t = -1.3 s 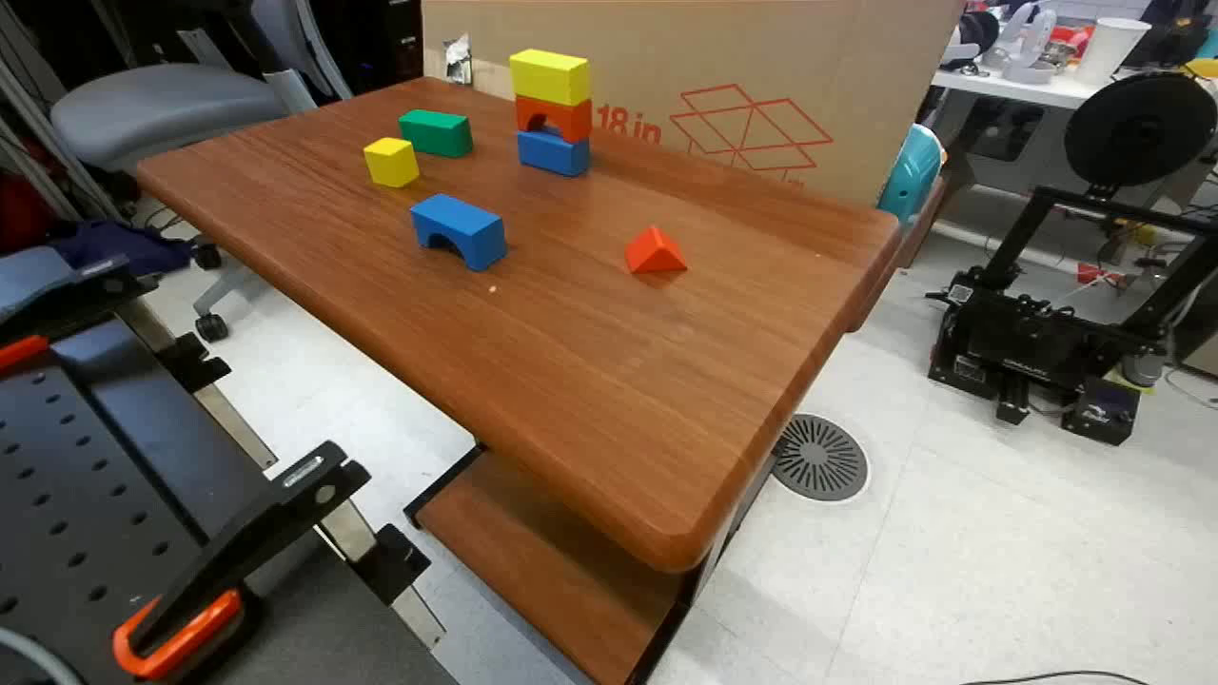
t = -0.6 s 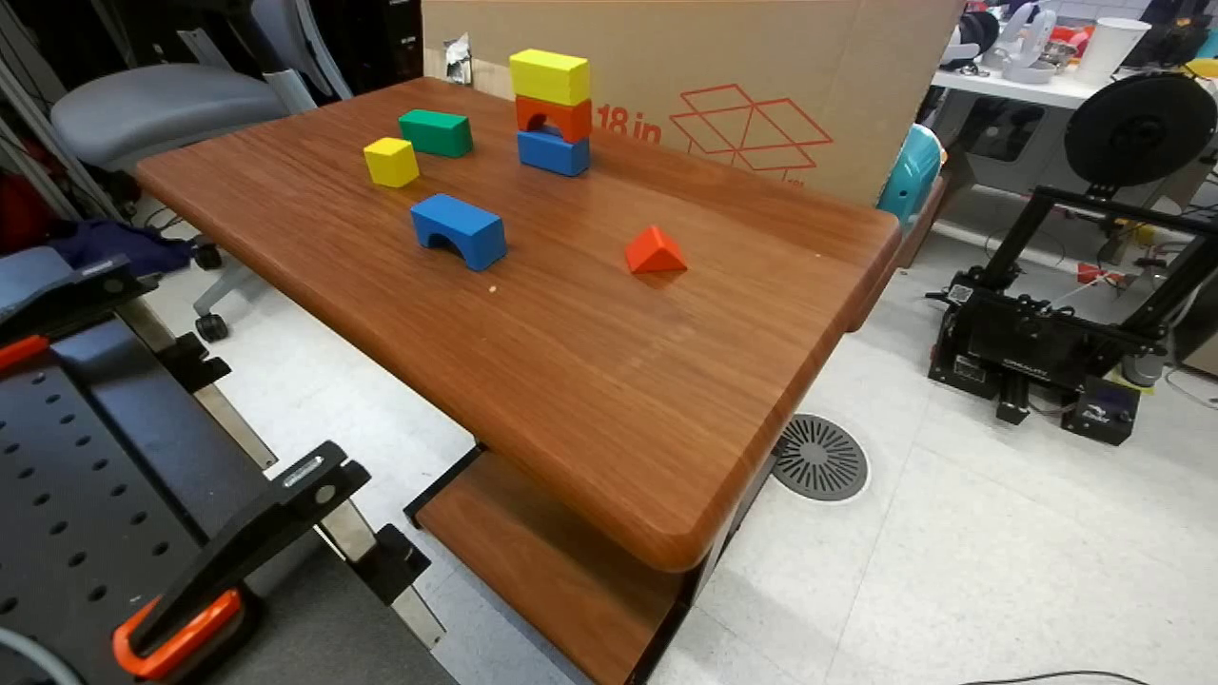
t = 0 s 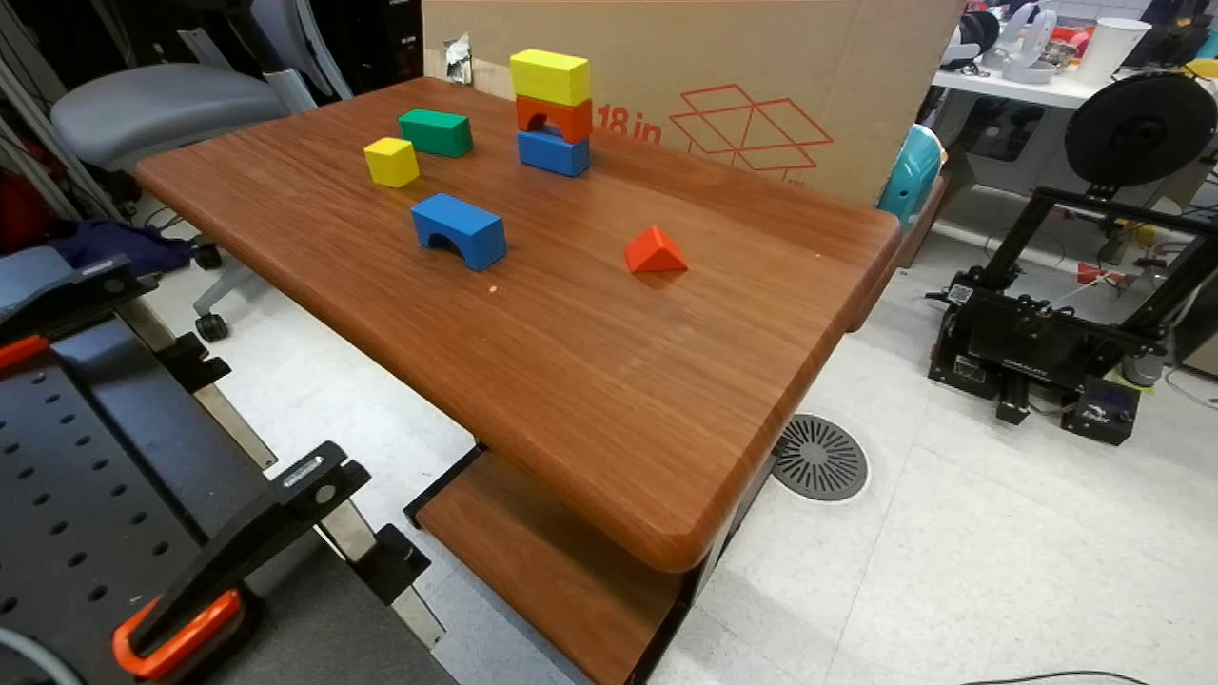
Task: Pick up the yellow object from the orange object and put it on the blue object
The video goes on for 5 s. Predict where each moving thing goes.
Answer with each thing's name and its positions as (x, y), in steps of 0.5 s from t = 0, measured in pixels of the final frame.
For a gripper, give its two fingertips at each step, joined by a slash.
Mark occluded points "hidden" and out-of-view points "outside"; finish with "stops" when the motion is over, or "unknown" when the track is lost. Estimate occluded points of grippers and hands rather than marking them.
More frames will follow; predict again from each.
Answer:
gripper: outside outside outside outside outside outside (572, 3)/outside (582, 29)/(500, 18) (585, 60)/(505, 48) (577, 86)/(511, 75) (575, 77)/(514, 68)

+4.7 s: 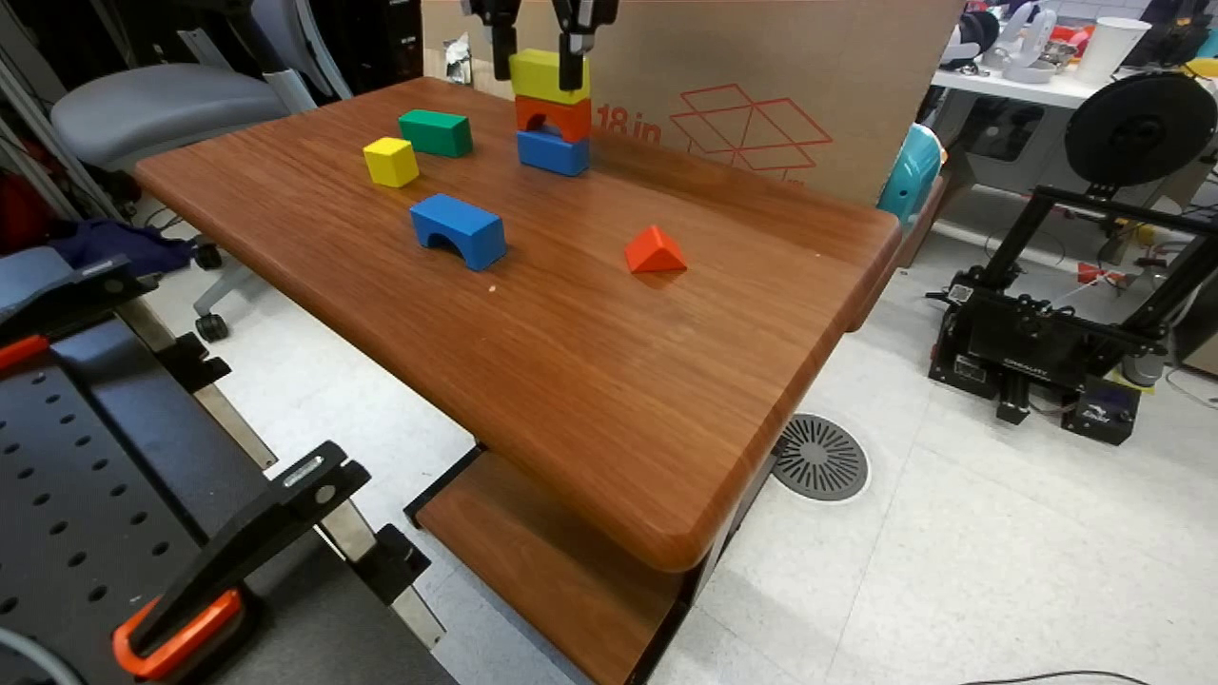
yellow rectangular block: (550, 76) (548, 55) (518, 44) (482, 106) (457, 151) (442, 170) (442, 176) (443, 185) (442, 196) stops
gripper: (571, 87)/(513, 77) (577, 63)/(514, 55) (543, 53)/(477, 44) (498, 128)/(439, 111) (467, 175)/(410, 153) (449, 193)/(395, 170) (448, 195)/(396, 171) (450, 207)/(400, 182) (459, 208)/(391, 173) (468, 181)/(395, 148) outside

